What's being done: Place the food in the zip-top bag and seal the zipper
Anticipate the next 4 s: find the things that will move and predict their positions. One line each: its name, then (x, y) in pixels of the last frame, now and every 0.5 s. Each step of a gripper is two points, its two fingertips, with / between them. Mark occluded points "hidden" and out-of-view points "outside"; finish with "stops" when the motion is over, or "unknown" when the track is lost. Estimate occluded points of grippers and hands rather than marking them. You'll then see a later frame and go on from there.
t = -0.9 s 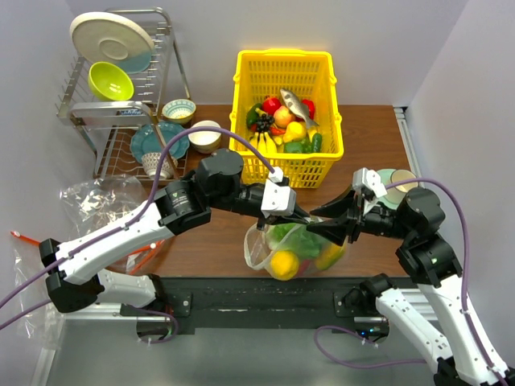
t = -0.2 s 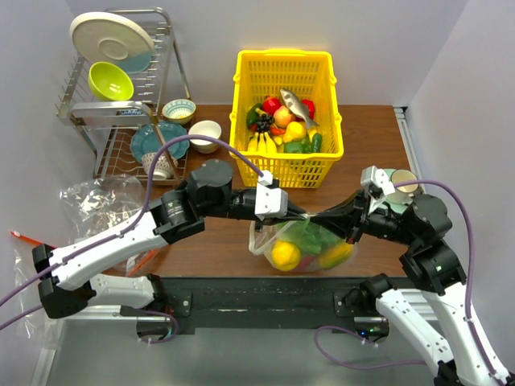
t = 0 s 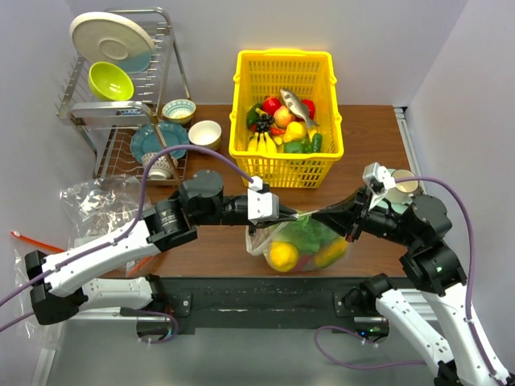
clear zip-top bag of toy food: (299, 243) (293, 235) (296, 235) (295, 229) (298, 224) (288, 226) (279, 212) (275, 202) (274, 198)
robot's left gripper: (296, 215)/(296, 215) (275, 218)/(275, 219) (263, 222)/(263, 223) (257, 223)/(257, 223) (245, 226)/(245, 226) (233, 216)/(234, 217) (228, 191)/(228, 191) (208, 162)/(236, 174) (195, 172)/(222, 181)
robot's right gripper: (313, 211)/(313, 211) (322, 202)/(322, 202) (328, 199)/(329, 199) (334, 196)/(334, 196) (343, 189)/(343, 189) (331, 195)/(331, 195) (320, 185)/(320, 185) (311, 163)/(336, 164) (331, 186)/(358, 186)

